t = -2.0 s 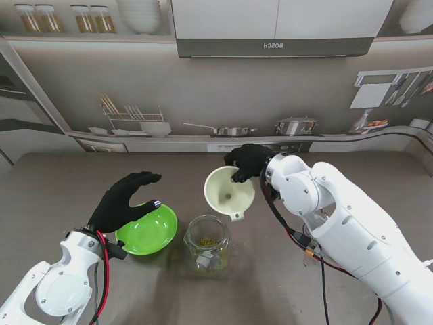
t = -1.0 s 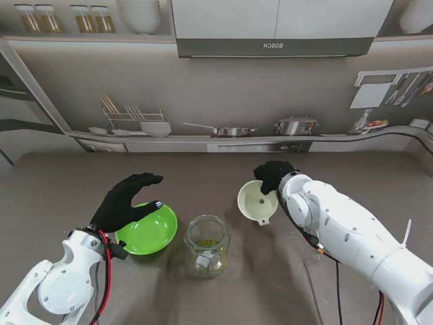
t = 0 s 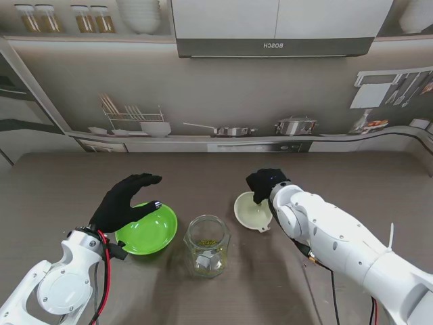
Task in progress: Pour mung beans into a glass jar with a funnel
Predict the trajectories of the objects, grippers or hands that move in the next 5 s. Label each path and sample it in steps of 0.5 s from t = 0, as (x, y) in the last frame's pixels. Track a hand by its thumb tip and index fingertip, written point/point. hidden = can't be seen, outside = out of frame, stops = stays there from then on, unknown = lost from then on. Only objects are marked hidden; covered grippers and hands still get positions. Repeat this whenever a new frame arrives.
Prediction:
left black-gloved robot hand: (160, 204)/(162, 178) (160, 204)/(162, 178) (160, 204)/(161, 179) (159, 204)/(160, 179) (160, 204)/(161, 179) (164, 208)/(166, 183) (166, 210)/(168, 185) (168, 211)/(170, 187) (170, 212)/(172, 188) stops
right black-gloved robot hand: (256, 203)/(252, 190) (255, 205)/(250, 192) (252, 204)/(250, 191) (249, 206)/(246, 185) (253, 197)/(256, 176) (288, 207)/(291, 187) (306, 219)/(307, 196) (314, 232)/(316, 209) (319, 238)/(319, 213) (318, 241)/(317, 214) (317, 242)/(315, 215)

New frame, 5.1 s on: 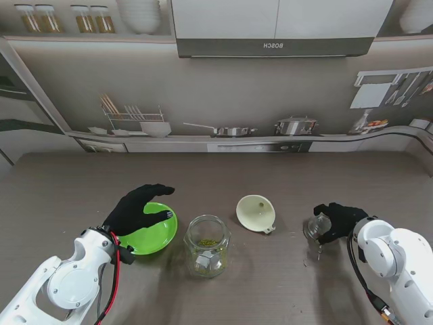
clear glass jar lid: (321, 230) (321, 232) (322, 233) (321, 233) (321, 234) (322, 236) (324, 239) (324, 238) (318, 227) (296, 202) (260, 193)
right black-gloved robot hand: (317, 242)/(315, 215) (316, 243)/(314, 219) (316, 242)/(313, 220) (315, 242)/(311, 221) (312, 244)/(309, 222) (311, 246)/(310, 224) (312, 248)/(311, 227) (311, 246)/(311, 225) (304, 234)/(307, 214) (284, 209)/(286, 187) (247, 202)/(248, 176)

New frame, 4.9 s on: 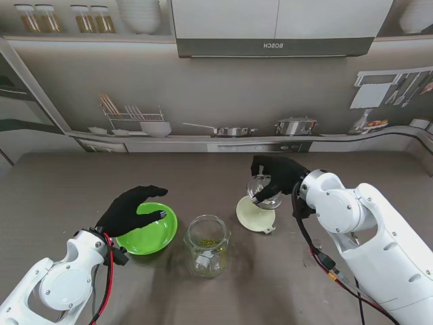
clear glass jar lid: (265, 192) (234, 199) (216, 211) (212, 218) (208, 225) (206, 230) stops
right black-gloved robot hand: (252, 201)/(254, 175) (222, 209)/(222, 181) (205, 223)/(203, 193) (202, 231)/(198, 201) (199, 239)/(192, 209) (198, 244)/(188, 214) (199, 243)/(189, 215) (200, 242)/(189, 216) (201, 242)/(191, 219) (202, 242)/(189, 218) (202, 242)/(185, 216)

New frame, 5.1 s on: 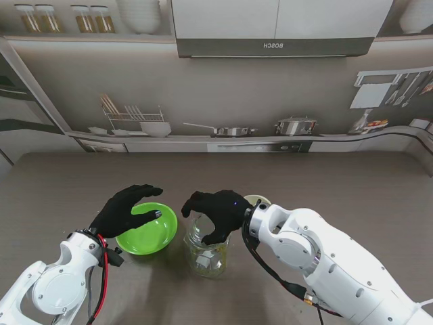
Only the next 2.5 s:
left black-gloved robot hand: (160, 213)/(162, 190) (161, 213)/(163, 191) (164, 214)/(166, 192) (166, 215)/(168, 192) (168, 215)/(171, 192) (169, 215)/(172, 192)
right black-gloved robot hand: (202, 242)/(185, 216) (198, 235)/(191, 206) (203, 214)/(201, 190) (207, 201)/(208, 181) (216, 204)/(218, 184) (224, 207)/(225, 187)

